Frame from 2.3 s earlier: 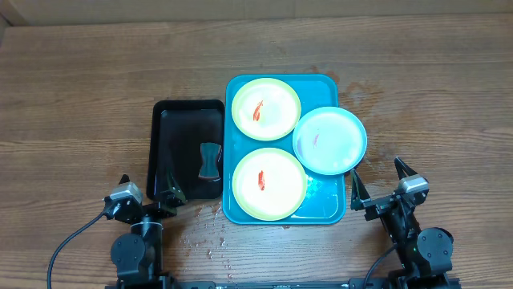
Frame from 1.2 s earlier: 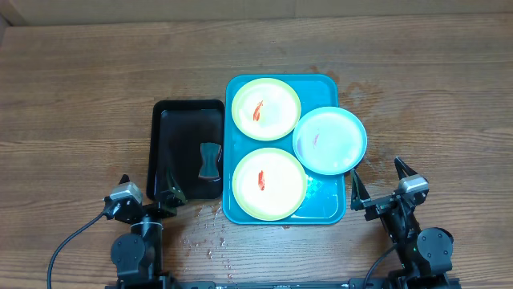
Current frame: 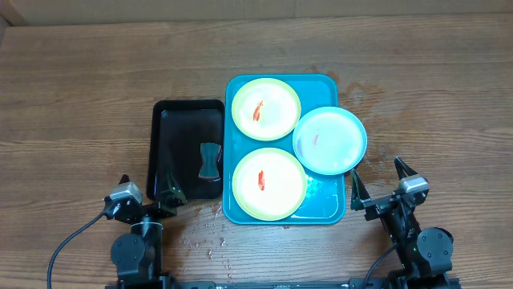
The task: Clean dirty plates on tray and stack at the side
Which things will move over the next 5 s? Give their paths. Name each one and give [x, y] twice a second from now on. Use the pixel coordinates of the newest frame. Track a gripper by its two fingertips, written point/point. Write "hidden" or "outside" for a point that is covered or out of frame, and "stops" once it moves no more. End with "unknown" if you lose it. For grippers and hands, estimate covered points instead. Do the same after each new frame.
robot's left gripper: [127, 177]/[165, 166] [127, 177]/[165, 166] [127, 177]/[165, 166] [129, 174]/[167, 165] [127, 165]/[171, 161] [138, 133]/[181, 130] [167, 141]/[182, 137] [187, 150]/[197, 148] [191, 152]/[202, 150] [191, 147]/[203, 145] [192, 146]/[203, 144]
robot's right gripper: [354, 171]/[395, 159] [354, 171]/[395, 159] [355, 170]/[396, 159] [356, 168]/[398, 157] [359, 167]/[402, 153] [364, 137]/[410, 129] [327, 133]/[352, 130] [323, 153]/[335, 155] [314, 176]/[324, 176] [312, 178]/[323, 179] [311, 182]/[318, 182]

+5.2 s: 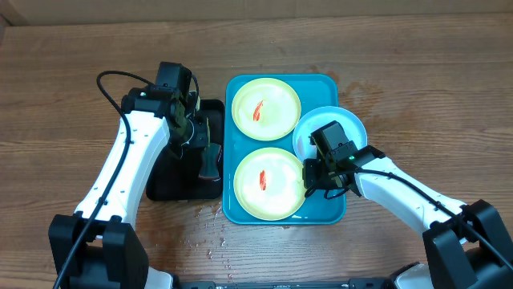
robot's left gripper: [192, 146]/[203, 144] [193, 148]/[202, 146] [205, 153]/[213, 152] [204, 162]/[210, 161] stops

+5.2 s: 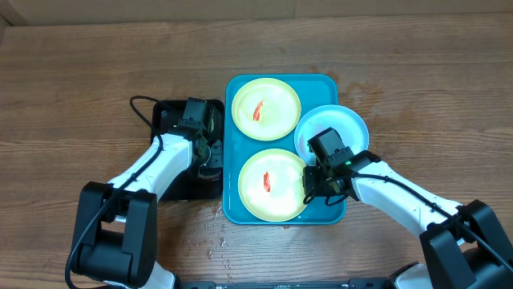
dark green sponge: [210, 161] [205, 161] [201, 157] [200, 139] [210, 141] [229, 154] [248, 168] [259, 176] [265, 176] [271, 176] [264, 181]
robot's left gripper: [208, 162]/[208, 162] [192, 145]/[193, 145] [196, 159]/[196, 159] [189, 120]/[189, 120] [216, 135]/[216, 135] [257, 156]/[257, 156] [258, 167]/[259, 167] [258, 174]/[258, 174] [279, 182]/[279, 182] [266, 161]/[266, 161] [259, 178]/[259, 178]

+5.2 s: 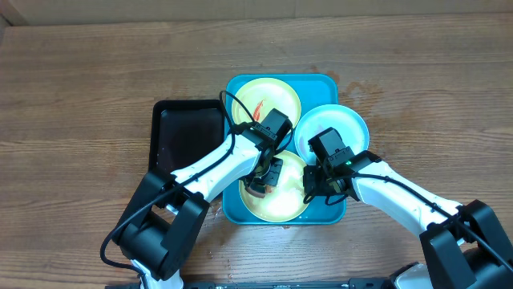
dark green sponge: [261, 183] [259, 184] [258, 186] [259, 187] [268, 185] [275, 180] [275, 172] [266, 181] [266, 182] [239, 166] [190, 144]
robot's left gripper: [262, 178]/[262, 178] [277, 170]/[277, 170] [265, 174]/[265, 174] [259, 182]/[259, 182] [269, 182]/[269, 182] [276, 176]/[277, 176] [280, 167]/[280, 167] [265, 178]/[265, 178] [274, 187]/[274, 187] [238, 136]/[238, 136] [176, 131]/[176, 130]

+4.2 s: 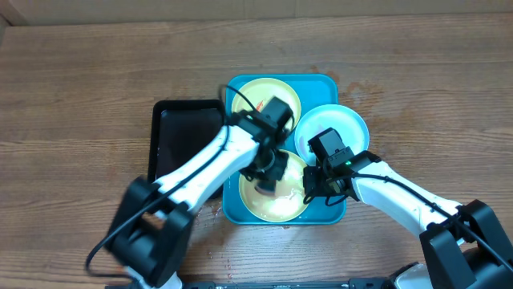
yellow plate: [275, 185] [276, 186] [277, 187] [270, 170] [258, 150] [234, 128] [214, 105] [196, 88] [183, 75] [183, 71] [200, 75]
dark green sponge: [269, 180] [220, 157] [171, 135] [163, 136] [153, 138] [146, 140] [144, 140] [144, 140] [143, 140] [143, 138] [143, 135]
robot's left gripper: [269, 173]/[269, 173] [207, 131]/[207, 131] [170, 131]/[170, 131] [167, 133]/[167, 133] [146, 136]/[146, 136] [146, 137]/[146, 137] [142, 138]/[142, 138] [142, 138]/[142, 138] [141, 137]/[141, 137] [141, 135]/[141, 135] [141, 133]/[141, 133]
robot's right gripper: [312, 186]/[317, 186] [312, 187]/[316, 187] [316, 190]/[316, 190] [310, 177]/[310, 177] [296, 151]/[296, 151] [271, 137]/[271, 137] [262, 111]/[262, 111] [233, 96]/[233, 96] [227, 79]/[227, 79] [230, 76]/[230, 76] [243, 89]/[243, 89]

